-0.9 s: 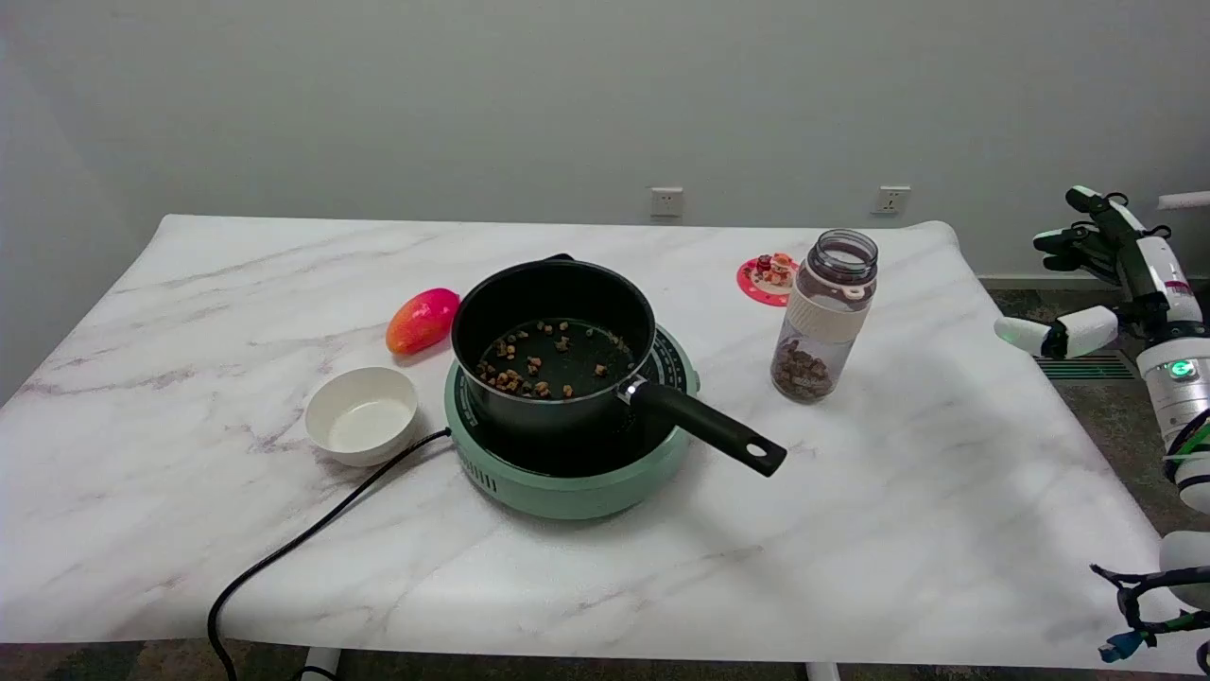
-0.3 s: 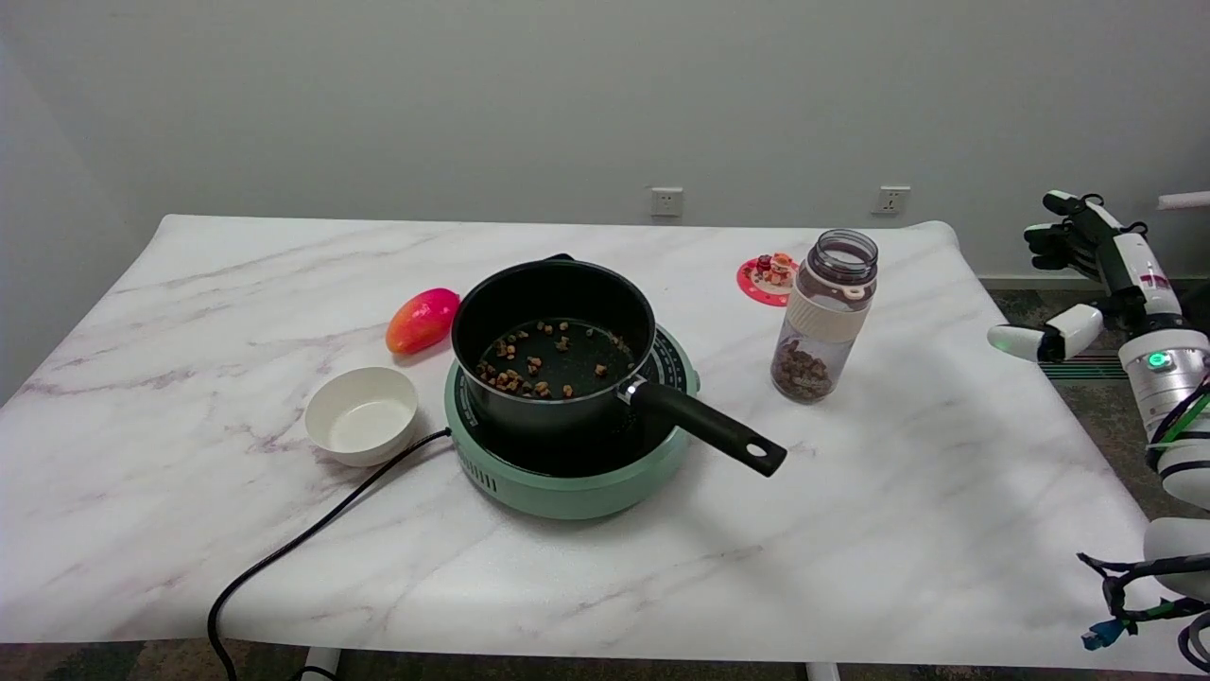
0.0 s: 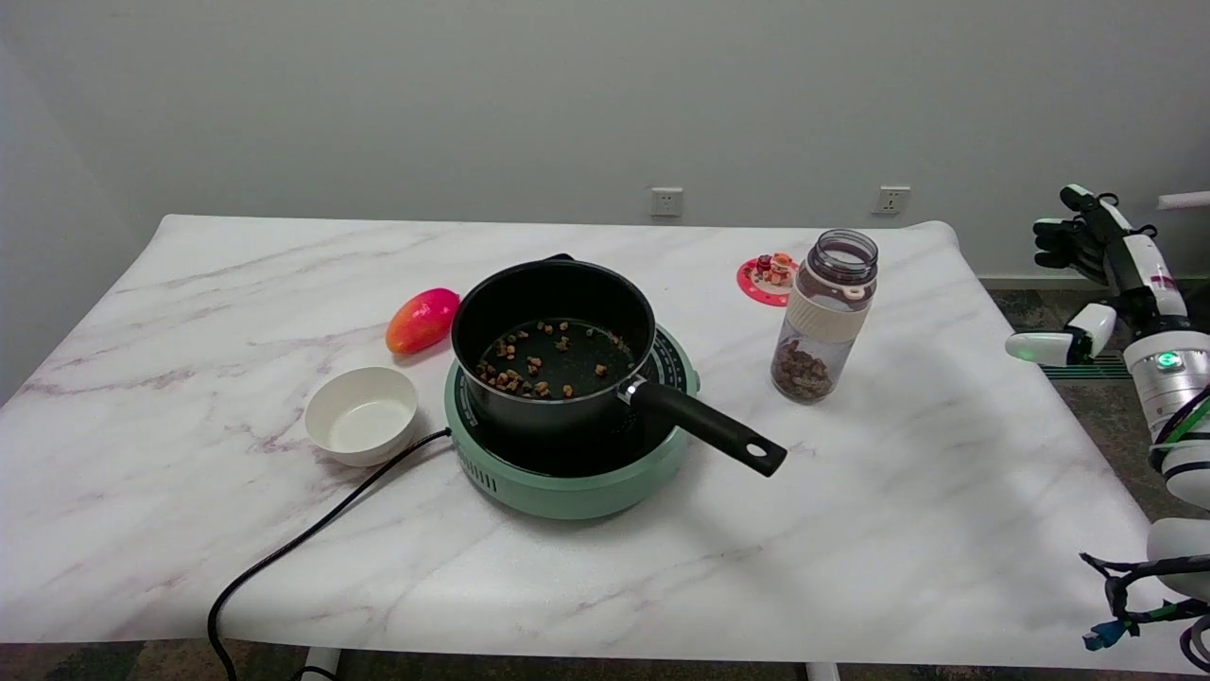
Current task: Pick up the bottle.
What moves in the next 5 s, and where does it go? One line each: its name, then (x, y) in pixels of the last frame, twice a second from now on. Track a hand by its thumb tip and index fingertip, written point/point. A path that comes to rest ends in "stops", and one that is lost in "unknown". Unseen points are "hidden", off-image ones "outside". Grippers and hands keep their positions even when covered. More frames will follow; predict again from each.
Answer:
clear bottle with beige sleeve: (822, 318) (822, 318) (822, 318) (822, 318) (822, 318) (822, 318) (822, 319) (822, 321) (821, 319) (808, 294) (792, 261)
right robot hand: (1008, 346)/(1064, 193) (1015, 344)/(1051, 214) (949, 371)/(966, 248) (911, 369)/(919, 241) (873, 368)/(872, 234) (839, 365)/(831, 232) (816, 355)/(818, 247) (794, 345)/(804, 262) (779, 336)/(794, 268) (766, 313)/(779, 243) (749, 282)/(762, 210)

